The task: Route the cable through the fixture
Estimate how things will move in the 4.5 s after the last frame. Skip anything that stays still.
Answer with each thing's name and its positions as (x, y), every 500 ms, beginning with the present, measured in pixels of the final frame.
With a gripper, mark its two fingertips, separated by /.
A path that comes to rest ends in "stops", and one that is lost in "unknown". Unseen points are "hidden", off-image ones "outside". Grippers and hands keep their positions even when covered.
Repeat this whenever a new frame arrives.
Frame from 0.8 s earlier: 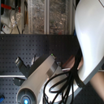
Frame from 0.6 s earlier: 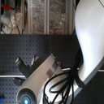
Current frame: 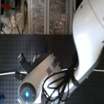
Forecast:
robot gripper: (41, 70)/(43, 72) (36, 66)/(37, 68) (34, 65)/(34, 68) (33, 64)/(33, 67) (32, 63)/(32, 65) (32, 62)/(32, 65) (32, 63)/(32, 65) (32, 63)/(32, 65) (33, 62)/(32, 65) (34, 62)/(33, 65)

